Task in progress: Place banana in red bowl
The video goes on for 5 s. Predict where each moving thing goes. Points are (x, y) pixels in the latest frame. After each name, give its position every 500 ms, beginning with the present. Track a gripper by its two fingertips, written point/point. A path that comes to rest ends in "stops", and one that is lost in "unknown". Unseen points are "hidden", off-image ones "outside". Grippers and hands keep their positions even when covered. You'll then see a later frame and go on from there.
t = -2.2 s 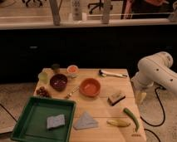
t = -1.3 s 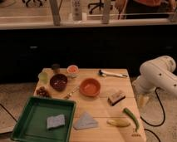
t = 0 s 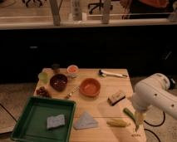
robot's right gripper: (138, 123)/(129, 101) (134, 129)/(124, 107) (132, 134)/(122, 112) (131, 136)/(120, 115) (129, 137)/(118, 116) (127, 138)/(117, 117) (126, 138)/(116, 117) (125, 137)/(115, 117) (125, 137)/(115, 117) (124, 134)/(117, 120) (123, 131)/(119, 123)

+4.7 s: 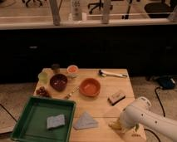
yellow banana: (120, 126) (121, 126) (121, 125) (121, 119) (120, 112) (118, 105) (116, 100) (116, 95) (115, 90) (114, 86) (113, 83)
robot's right gripper: (124, 134)/(117, 120) (123, 128)/(121, 125) (123, 124)/(122, 121) (122, 117)/(121, 116) (120, 111)/(119, 110) (118, 104)/(117, 103) (116, 99)/(115, 98) (116, 94)/(115, 93) (116, 90)/(115, 89) (116, 86)/(115, 85) (114, 83)/(113, 82)

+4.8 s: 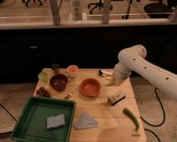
yellow banana: (114, 84) (111, 83) (109, 81) (106, 80) (103, 80) (101, 81) (101, 81) (101, 82) stops
robot's right gripper: (114, 83)/(114, 82) (112, 81)/(111, 80) (109, 81)/(109, 80) (107, 81)/(106, 80) (104, 81)/(104, 80) (102, 81)/(101, 80) (101, 82)/(101, 81) (101, 82)/(101, 81) (101, 83)/(100, 82) stops

